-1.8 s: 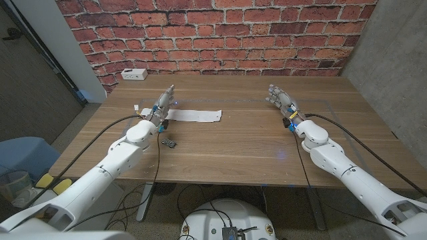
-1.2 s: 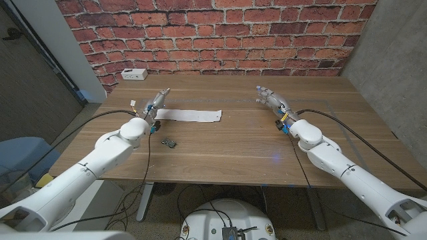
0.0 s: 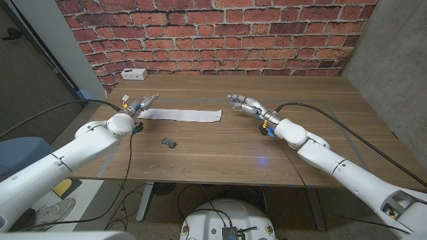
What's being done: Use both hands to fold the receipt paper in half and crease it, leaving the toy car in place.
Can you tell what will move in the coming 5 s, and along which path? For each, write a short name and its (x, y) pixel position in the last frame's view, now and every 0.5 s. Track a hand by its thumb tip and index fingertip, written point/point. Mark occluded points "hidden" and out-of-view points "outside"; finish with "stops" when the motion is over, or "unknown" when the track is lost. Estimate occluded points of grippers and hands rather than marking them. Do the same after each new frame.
left robot hand: (158, 95)/(151, 97) (157, 97)/(149, 99) (156, 98)/(148, 100) (156, 99)/(147, 101) (156, 100)/(147, 102) (153, 103)/(145, 106) (149, 104)/(142, 109) (146, 102)/(141, 111) (150, 99)/(143, 110) (157, 99)/(147, 110) (168, 98)/(157, 108)
right robot hand: (233, 105)/(228, 96) (221, 110)/(217, 102) (212, 114)/(208, 106) (208, 117)/(204, 109) (203, 120)/(200, 113) (202, 122)/(201, 116) (204, 122)/(203, 117) (205, 121)/(204, 117) stops

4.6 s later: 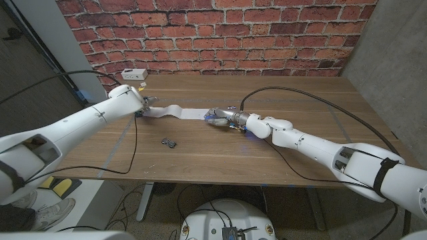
left robot hand: (158, 99)/(148, 109) (169, 96)/(159, 106) (176, 89)/(172, 98) (182, 82)/(184, 89) (177, 86)/(174, 94) (171, 90)/(165, 98) (164, 90)/(158, 101) (155, 89)/(152, 104) (155, 87)/(151, 104) (159, 86)/(154, 102) (170, 91)/(163, 101)

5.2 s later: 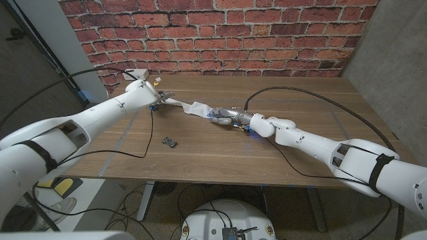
white receipt paper: (193, 109) (189, 110) (193, 109) (201, 107) (212, 107) (213, 107) (214, 108) (210, 110) (205, 111) stops
left robot hand: (175, 94)/(167, 101) (187, 92)/(181, 101) (193, 90)/(188, 99) (200, 83)/(196, 92) (201, 73)/(202, 83) (200, 75)/(200, 83) (197, 78)/(196, 86) (185, 80)/(185, 88) (173, 84)/(173, 90) (173, 99)/(162, 97) (173, 108)/(163, 99)
right robot hand: (211, 120)/(208, 116) (211, 121)/(209, 116) (212, 121)/(209, 116) (212, 121)/(209, 117) (213, 121)/(209, 117) (213, 122)/(209, 116) (215, 123)/(209, 115) (214, 119)/(208, 108) (212, 114)/(206, 100) stops

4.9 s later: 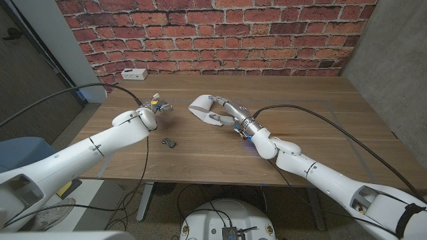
left robot hand: (171, 108)/(162, 99) (177, 106)/(166, 97) (184, 105)/(172, 94) (188, 108)/(176, 97) (192, 112)/(181, 100) (193, 112)/(181, 99) stops
right robot hand: (209, 116)/(208, 97) (208, 116)/(206, 98) (206, 115)/(204, 99) (206, 113)/(204, 96) (206, 111)/(204, 94) (204, 110)/(202, 93) (201, 110)/(200, 94) (202, 109)/(202, 94) (205, 107)/(206, 92) stops

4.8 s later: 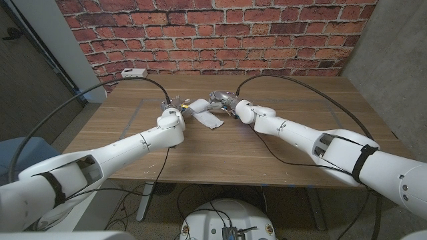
white receipt paper: (204, 113) (203, 117) (196, 118) (195, 119) (196, 120) (196, 121) (194, 123) stops
left robot hand: (192, 111)/(179, 97) (191, 111)/(179, 96) (191, 111)/(179, 96) (193, 109)/(181, 95) (194, 108)/(182, 93) (194, 105)/(183, 92) (189, 97)/(182, 87) (187, 88)/(181, 80) (192, 88)/(186, 82) (197, 87)/(192, 83) (204, 89)/(197, 88)
right robot hand: (207, 107)/(209, 98) (204, 111)/(204, 103) (200, 104)/(205, 103) (201, 106)/(207, 110) (205, 111)/(211, 117) (207, 114)/(212, 122) (207, 117)/(210, 124) (207, 120)/(208, 126) (205, 119)/(204, 121) (204, 125)/(198, 124) (204, 125)/(198, 123)

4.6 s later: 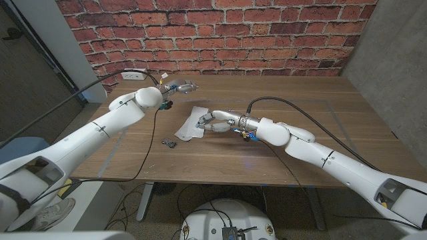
left robot hand: (198, 87)/(193, 83) (205, 89)/(198, 89) (212, 91)/(203, 95) (220, 93)/(208, 101) (214, 93)/(206, 99) (214, 92)/(207, 99) (215, 92)/(207, 101) (214, 94)/(205, 104) (210, 95)/(201, 106) (206, 96)/(196, 107) (202, 97)/(191, 107)
right robot hand: (204, 127)/(197, 125) (204, 125)/(198, 123) (204, 122)/(200, 120) (205, 120)/(202, 117) (201, 129)/(194, 126) (193, 142)/(188, 136) (191, 143)/(187, 137) (188, 142)/(183, 137) (187, 141)/(180, 137) (186, 139)/(179, 136) (185, 137)/(178, 134)

